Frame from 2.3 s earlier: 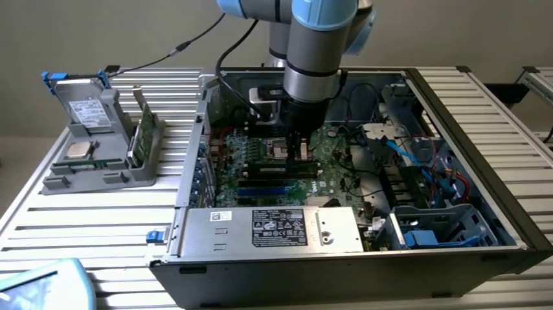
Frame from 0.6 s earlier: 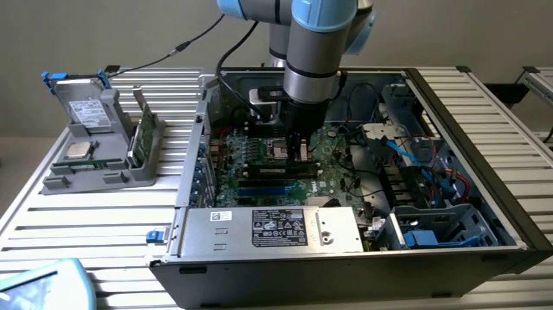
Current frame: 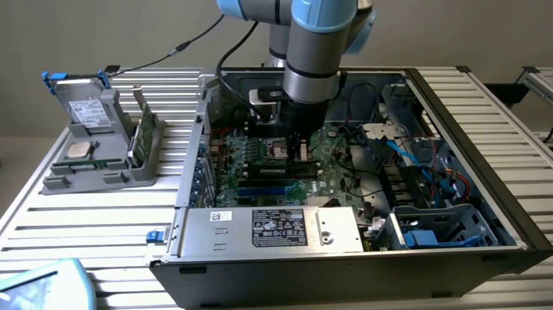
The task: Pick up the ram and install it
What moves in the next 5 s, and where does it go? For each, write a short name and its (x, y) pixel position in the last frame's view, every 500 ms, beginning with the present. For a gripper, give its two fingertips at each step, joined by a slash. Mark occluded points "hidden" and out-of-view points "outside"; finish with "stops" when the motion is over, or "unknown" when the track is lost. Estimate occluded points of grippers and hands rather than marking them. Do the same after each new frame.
gripper: (291, 170)/(291, 171) (291, 170)/(291, 171) (291, 170)/(291, 171) (291, 170)/(291, 171) (290, 166)/(292, 175) (289, 162)/(293, 178) (289, 160)/(293, 178) (286, 159)/(290, 176) (283, 158)/(286, 175) stops

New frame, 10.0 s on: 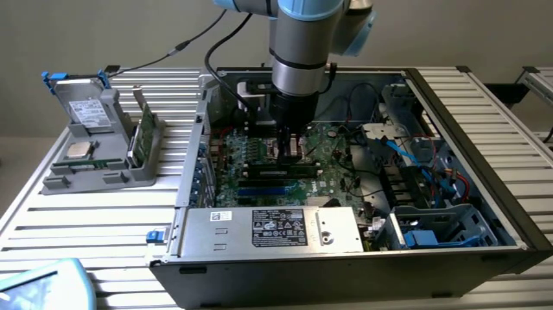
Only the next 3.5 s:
gripper: (282, 165)/(283, 168) (282, 164)/(283, 167) (286, 164)/(286, 167) (292, 164)/(293, 167) (296, 164)/(296, 166) stops

